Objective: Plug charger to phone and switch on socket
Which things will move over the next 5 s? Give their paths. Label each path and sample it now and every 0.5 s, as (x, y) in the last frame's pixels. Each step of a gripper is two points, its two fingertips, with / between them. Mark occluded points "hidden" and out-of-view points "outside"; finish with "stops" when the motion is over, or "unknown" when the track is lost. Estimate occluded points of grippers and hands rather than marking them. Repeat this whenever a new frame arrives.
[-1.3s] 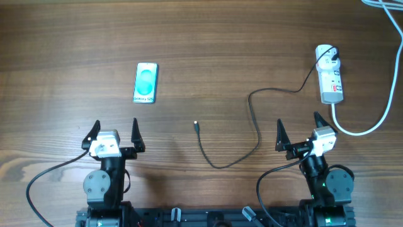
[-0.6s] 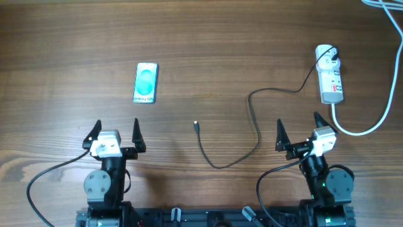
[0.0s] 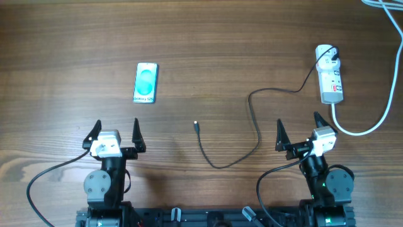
robot's left gripper: (100, 121)/(135, 120) (100, 121)/(135, 120) (100, 121)/(135, 120) (100, 121)/(135, 120) (100, 121)/(135, 120) (100, 121)/(135, 120) (100, 121)/(135, 120) (94, 115)/(130, 113) (91, 112)/(129, 117) (80, 61)/(121, 59) (104, 50)/(139, 41)

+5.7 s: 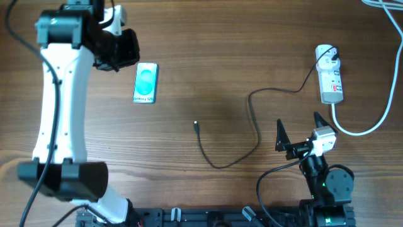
robot's left gripper: (138, 59)/(138, 59) (132, 74)/(161, 65) (128, 74)/(158, 66) (133, 76)/(160, 68) (132, 71)/(159, 64) (132, 71)/(159, 64) (134, 79)/(160, 72) (135, 90)/(160, 84) (133, 102)/(160, 95) (134, 93)/(161, 86) (140, 96)/(164, 90)

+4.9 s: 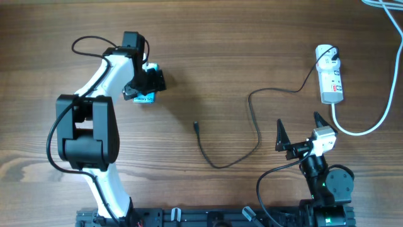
smartphone with blue screen: (145, 83) (145, 83) (146, 83) (148, 86) (154, 98) (161, 111) stops
robot's left gripper: (138, 95)/(163, 89) (142, 93)/(166, 88) (134, 68)/(161, 63) (135, 78)/(160, 75) (137, 91)/(156, 89) (149, 112)/(169, 109) (151, 113)/(179, 110) (146, 96)/(176, 92) (147, 114)/(175, 110) (149, 107)/(176, 103) (148, 112)/(174, 108)

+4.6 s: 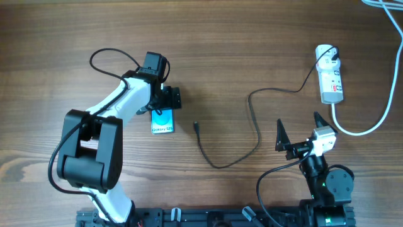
smartphone with blue screen: (162, 113) (161, 114) (161, 114) (160, 115) (160, 115) (158, 115) (159, 115) (160, 110) (172, 105) (184, 95) (189, 90)
robot's left gripper: (149, 108)/(176, 104) (149, 112)/(173, 108) (149, 114)/(172, 111) (148, 113)/(173, 111) (148, 113)/(173, 112) (149, 114)/(170, 114) (151, 114)/(168, 114) (150, 108)/(167, 107) (165, 108)/(180, 103) (183, 96)/(192, 87) (185, 94)/(194, 85)
robot's right gripper: (279, 120)/(313, 113) (279, 120)/(313, 113) (279, 120)/(313, 113) (279, 120)/(313, 113) (279, 120)/(313, 113) (279, 120)/(313, 113) (279, 120)/(313, 113) (279, 120)/(313, 113) (279, 120)/(313, 113) (272, 124)/(300, 113) (275, 106)/(304, 88)

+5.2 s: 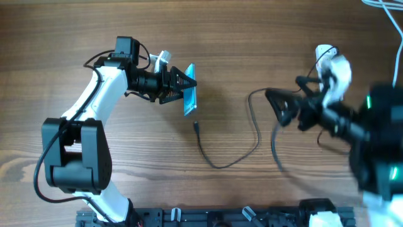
smartphone with blue screen: (190, 90) (190, 89) (190, 89) (189, 86) (189, 77) (188, 69) (177, 55) (166, 44) (166, 47) (166, 50) (170, 70)
robot's left gripper: (185, 93)/(194, 85) (185, 92)/(194, 84) (185, 92)/(193, 84) (185, 92)/(193, 84) (184, 92)/(193, 84) (182, 73)/(187, 67) (181, 52)/(180, 52) (177, 40)/(176, 43) (176, 42)/(176, 42) (176, 44)/(176, 44) (178, 63)/(178, 62)
robot's right gripper: (267, 89)/(294, 77) (237, 77)/(255, 79) (191, 101)/(212, 97) (181, 101)/(196, 99) (190, 99)/(191, 99) (191, 86)/(191, 86) (176, 72)/(176, 72) (172, 64)/(172, 64) (174, 67)/(174, 67) (176, 66)/(178, 62) (193, 79)/(211, 79)

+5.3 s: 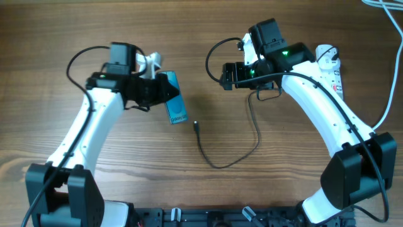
smartphone with blue screen: (173, 97) (169, 118) (169, 118) (170, 119) (169, 120) (167, 121) (165, 123) (166, 109) (164, 88) (148, 82) (135, 80)
robot's left gripper: (176, 93)/(176, 93) (170, 114)/(171, 114) (167, 114)/(172, 114) (166, 113)/(174, 113) (167, 114)/(170, 114) (161, 119)/(165, 119) (163, 118)/(163, 118) (169, 113)/(169, 113) (163, 81)/(163, 81) (147, 76)/(147, 76) (127, 75)/(127, 75)
robot's right gripper: (222, 82)/(250, 82) (226, 76)/(256, 75) (225, 72)/(255, 71) (225, 72)/(254, 71) (225, 72)/(254, 71) (225, 72)/(255, 71) (225, 72)/(255, 71) (225, 72)/(255, 71) (223, 70)/(252, 69) (209, 88)/(214, 88) (187, 114)/(193, 113)

